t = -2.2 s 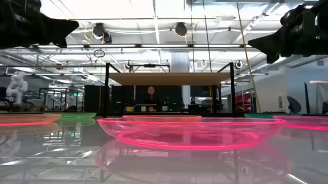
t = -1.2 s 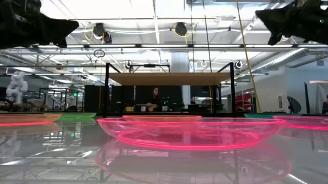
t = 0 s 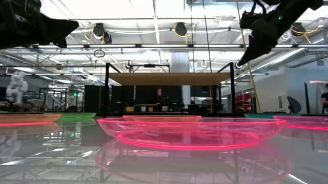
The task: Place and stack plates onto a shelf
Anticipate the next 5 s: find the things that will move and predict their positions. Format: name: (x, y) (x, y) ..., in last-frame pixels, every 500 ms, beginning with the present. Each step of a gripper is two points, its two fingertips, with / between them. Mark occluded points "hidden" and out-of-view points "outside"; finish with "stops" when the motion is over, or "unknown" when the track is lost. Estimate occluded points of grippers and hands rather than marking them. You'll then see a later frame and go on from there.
teal translucent plate: (269, 116) (269, 116) (269, 116) (269, 116) (269, 116) (268, 111) (262, 94) (234, 53) (205, 58) (200, 70) (200, 72)
robot's right gripper: (242, 64)/(242, 64) (247, 53)/(247, 53) (259, 92)/(258, 91) (264, 113)/(265, 110) (267, 120)/(269, 117) (267, 117)/(267, 117) (250, 83)/(250, 83) (219, 27)/(219, 27) (197, 53)/(197, 53) (193, 66)/(193, 66) (191, 63)/(192, 63)

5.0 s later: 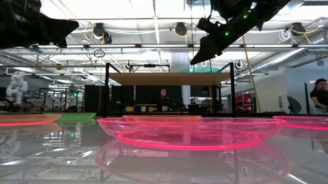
robot's left gripper: (78, 24)/(78, 24) (78, 24)/(78, 24) (78, 23)/(78, 23) (76, 14)/(76, 13) (91, 51)/(91, 50) (93, 79)/(93, 79) (90, 97)/(90, 97) (82, 106)/(82, 109) (80, 107)/(82, 109) (80, 108)/(82, 110) (77, 117)/(79, 120)
robot's right gripper: (191, 63)/(192, 63) (183, 40)/(183, 44) (193, 7)/(192, 12) outside outside outside outside stops

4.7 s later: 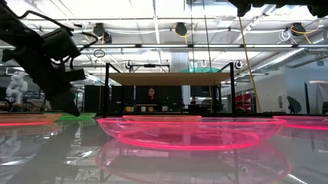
green translucent plate: (70, 116) (70, 116) (73, 112) (72, 84) (110, 47) (172, 46) (190, 61) (200, 71) stops
robot's left gripper: (78, 114)/(79, 116) (76, 118)/(78, 120) (83, 112)/(83, 112) (87, 80)/(87, 80) (130, 31)/(130, 31) (185, 41)/(185, 41) (206, 46)/(206, 47) (190, 37)/(193, 39) outside outside outside
robot's right gripper: outside outside outside outside outside outside outside outside outside/(244, 2) outside outside

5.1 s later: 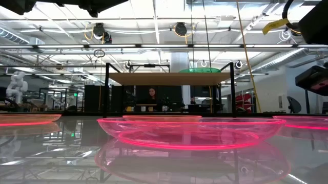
teal translucent plate: hidden hidden hidden hidden hidden (298, 10) (198, 20) (197, 46) (198, 66) (199, 70) (199, 70)
robot's left gripper: outside outside outside (129, 2)/outside (130, 6)/(130, 1) (130, 6)/(130, 1) (130, 5)/(130, 1) (130, 5)/(131, 2) (130, 6)/(131, 3) (129, 8)/(130, 4) (73, 46)/(61, 36)
robot's right gripper: outside outside outside outside outside (253, 8)/(253, 8) (215, 15)/(215, 15) (211, 48)/(211, 48) (209, 56)/(211, 58) (208, 29)/(209, 35) (218, 3)/(215, 10)

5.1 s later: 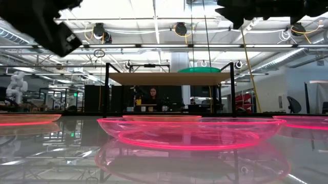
green translucent plate: hidden hidden hidden hidden (98, 52) (180, 33) (189, 40) (195, 55) (198, 69) stops
robot's left gripper: (62, 55)/(48, 45) (1, 114)/outside outside outside (97, 49)/(97, 48) (166, 31)/(166, 31) (184, 45)/(184, 45) (182, 59)/(182, 59) (182, 58)/(184, 57) (171, 27)/(174, 24) outside
robot's right gripper: (218, 3)/(215, 10) (217, 4)/(214, 11) (217, 6)/(214, 13) (217, 6)/(214, 13) (217, 8)/(214, 15) outside/(219, 6) outside/(220, 6) (223, 1)/(220, 8) (223, 1)/(220, 8) outside/(223, 0) (226, 18)/(222, 24)

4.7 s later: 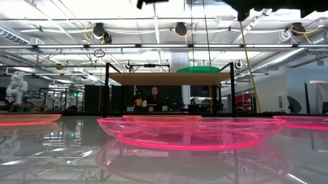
pink translucent plate: (312, 122) (312, 122) (312, 122) (312, 122) (310, 122) (309, 122) (308, 122) (308, 122) (307, 122) (307, 122) (298, 118)
robot's left gripper: (168, 0)/outside outside (130, 12)/(129, 6) (127, 12)/(127, 6) (127, 16)/(127, 10) (127, 17)/(127, 11) (127, 17)/(127, 11) (128, 18)/(127, 12) stops
robot's right gripper: outside (222, 24)/(218, 30) (222, 41)/(219, 46) (246, 64)/(243, 69) (257, 69)/(256, 75) (297, 105)/(296, 111) (287, 109)/(285, 115) (272, 111)/(272, 114) (277, 117)/(277, 119) (281, 120)/(282, 122) (282, 121)/(283, 123)

